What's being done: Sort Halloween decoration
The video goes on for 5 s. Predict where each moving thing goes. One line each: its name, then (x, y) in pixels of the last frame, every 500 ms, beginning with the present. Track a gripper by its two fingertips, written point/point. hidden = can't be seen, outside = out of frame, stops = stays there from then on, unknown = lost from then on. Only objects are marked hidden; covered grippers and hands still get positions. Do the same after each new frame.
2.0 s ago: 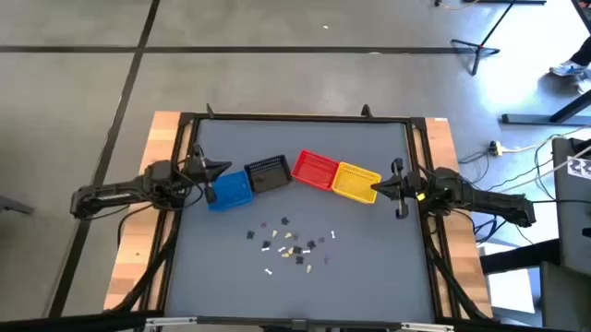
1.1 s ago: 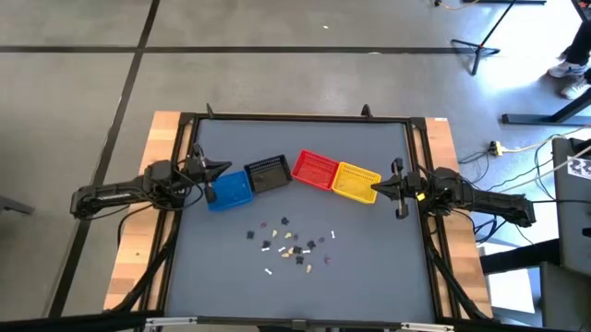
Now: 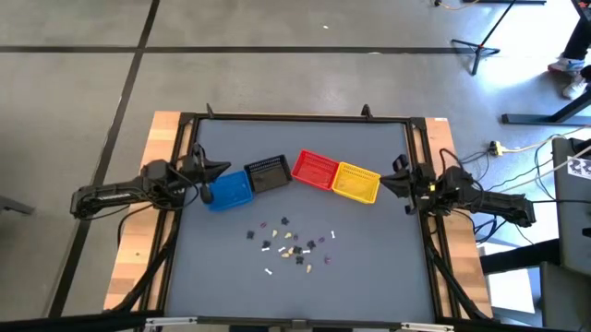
robot's right gripper: (381, 180)/(380, 178) (380, 177)/(376, 167) (336, 211)/(332, 201) (325, 242)/(323, 231) (324, 243)/(322, 232) (322, 246)/(320, 235) (322, 244)/(321, 236) (321, 242)/(321, 238) stops

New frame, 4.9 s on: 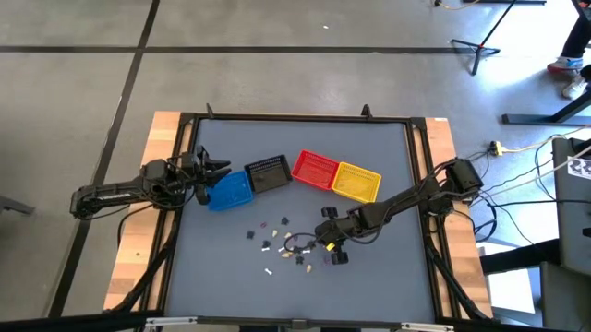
robot's right gripper: (319, 241)/(319, 241) (321, 239)/(321, 239) (334, 216)/(334, 216) (357, 192)/(357, 192) (359, 181)/(359, 179) (356, 183)/(357, 175) (334, 189)/(338, 182) (329, 217)/(335, 210) (328, 233)/(336, 227) (329, 235)/(336, 229) (330, 235)/(333, 233)

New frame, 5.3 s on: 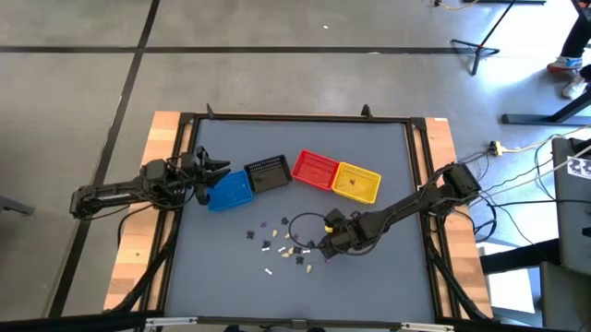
robot's left gripper: (231, 165)/(231, 170) (231, 164)/(231, 170) (231, 165)/(231, 171) (230, 173)/(229, 179) (232, 186)/(230, 193) (246, 197)/(244, 204) (259, 209)/(257, 217) (263, 219)/(263, 226) stops
robot's right gripper: (331, 235)/(332, 234) (330, 236)/(331, 236) (307, 201)/(307, 201) (309, 169)/(309, 169) (308, 169)/(308, 169) (308, 169)/(308, 168) (307, 172)/(310, 166) (308, 177)/(310, 170) (309, 200)/(309, 192) (309, 206)/(309, 198) (309, 206)/(309, 199)

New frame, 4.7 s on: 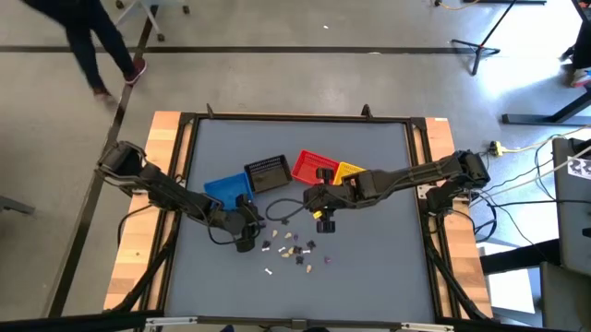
purple mini decoration: (263, 224) (263, 224) (266, 224) (272, 224) (278, 224) hidden hidden hidden hidden hidden hidden
robot's left gripper: (265, 222)/(265, 228) (265, 222)/(265, 228) (265, 223)/(265, 225) (265, 225)/(265, 225) (280, 225)/(280, 225) (302, 206)/(302, 206) (320, 183)/(320, 183) (343, 180)/(343, 180) (342, 178)/(342, 178) (340, 176)/(342, 180) (329, 187)/(330, 192)
robot's right gripper: (309, 206)/(309, 198) (309, 206)/(309, 199) (309, 206)/(309, 199) (309, 206)/(309, 199) (313, 203)/(313, 195) (323, 192)/(323, 184) (326, 189)/(326, 181) (325, 189)/(325, 180) (325, 189)/(325, 181) (325, 189)/(325, 181) (324, 197)/(324, 189)

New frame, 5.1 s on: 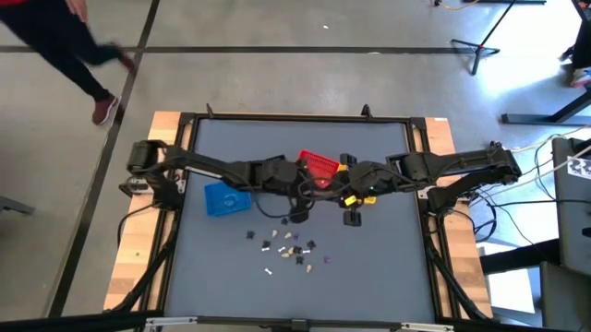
robot's left gripper: (324, 193)/(324, 199) (278, 233)/(277, 239) (265, 241)/(263, 249) (249, 232)/(247, 241) (253, 230)/(252, 239) (251, 230)/(250, 240) (253, 230)/(251, 240) (253, 232)/(251, 241) (252, 234)/(251, 240) stops

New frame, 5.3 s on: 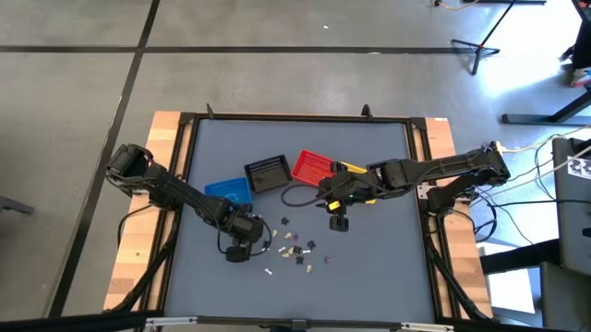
robot's left gripper: (251, 240)/(251, 240) (260, 241)/(260, 241) (283, 211)/(283, 211) (280, 178)/(280, 178) (277, 170)/(277, 172) (278, 176)/(279, 183) (278, 207)/(279, 213) (273, 222)/(277, 227) (272, 227)/(276, 232) stops
robot's right gripper: (316, 205)/(317, 197) (316, 205)/(317, 197) (330, 204)/(329, 196) (336, 191)/(336, 184) (329, 186)/(329, 179) stops

